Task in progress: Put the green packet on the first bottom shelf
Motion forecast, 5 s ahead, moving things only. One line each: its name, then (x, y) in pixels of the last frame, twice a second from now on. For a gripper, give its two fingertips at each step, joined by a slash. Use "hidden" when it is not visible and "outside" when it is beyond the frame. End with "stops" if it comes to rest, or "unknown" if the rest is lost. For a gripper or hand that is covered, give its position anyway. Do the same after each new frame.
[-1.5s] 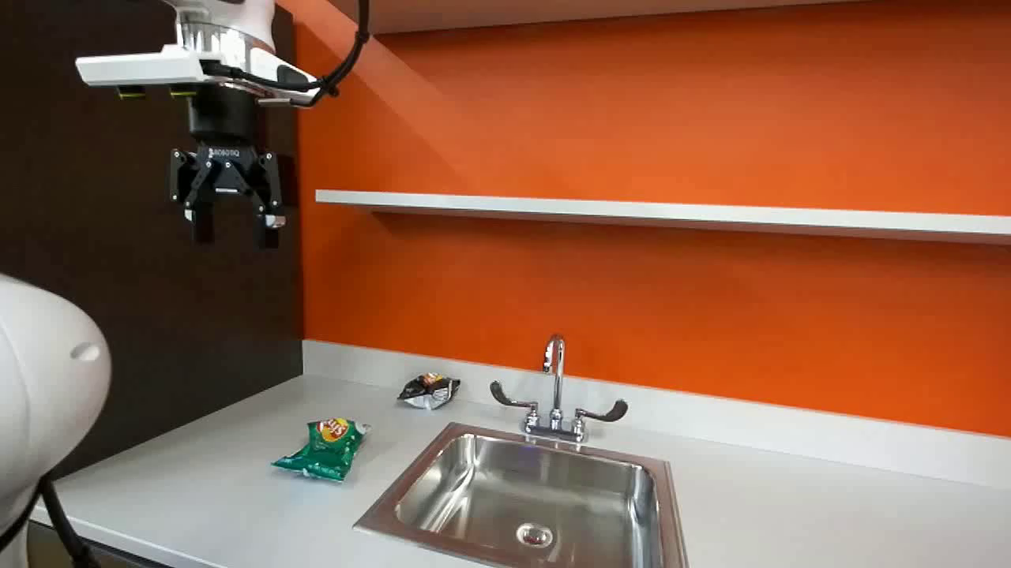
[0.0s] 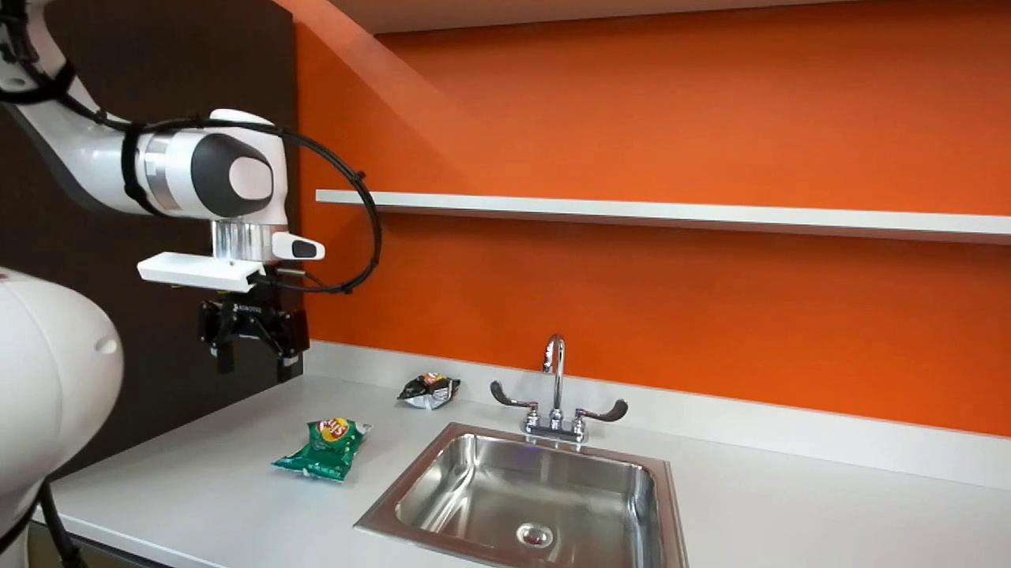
green chip packet: (325, 450) (325, 450) (325, 450) (325, 450) (325, 450) (325, 450) (325, 450) (327, 448) (329, 446) (331, 439) (330, 408)
gripper: (286, 378)/(229, 372) (292, 409)/(238, 404) (302, 420)/(250, 415) (325, 429)/(277, 423) (338, 437)/(291, 432) (341, 443)/(296, 437) (346, 445)/(301, 439) (336, 450)/(314, 446) (330, 443)/(328, 442) (331, 439)/(331, 439) (334, 403)/(334, 403)

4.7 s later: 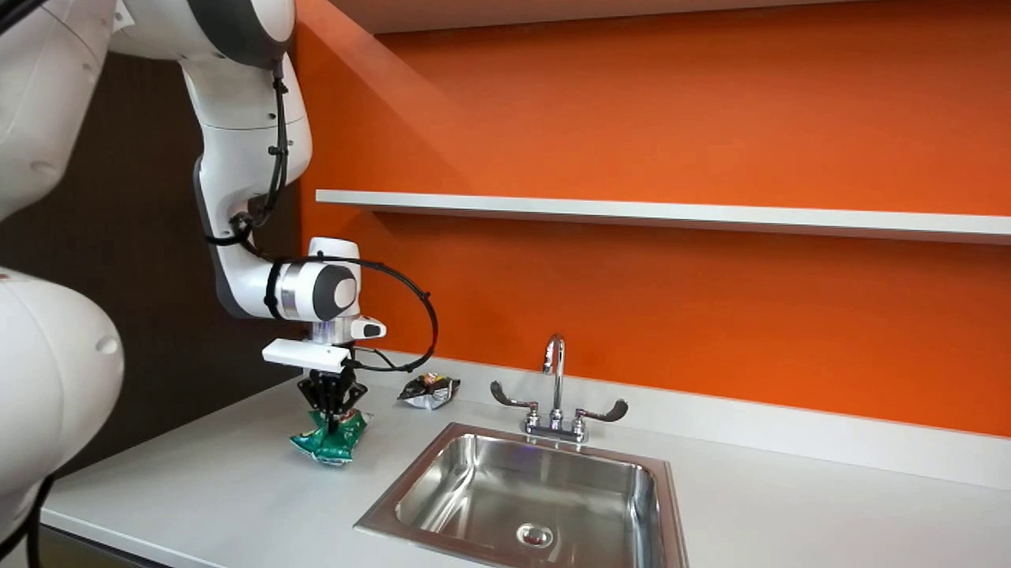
green chip packet: (332, 435) (329, 394) (315, 336) (301, 257) (318, 185) (363, 152) (387, 151) (399, 166) (406, 175) stops
gripper: (333, 431)/(333, 431) (331, 389)/(331, 389) (315, 335)/(314, 334) (292, 248)/(291, 248) (312, 180)/(311, 180) (364, 143)/(363, 143) (382, 147)/(382, 147) (396, 169)/(395, 169) (405, 167)/(393, 167) (400, 149)/(371, 151) (358, 157)/(325, 161)

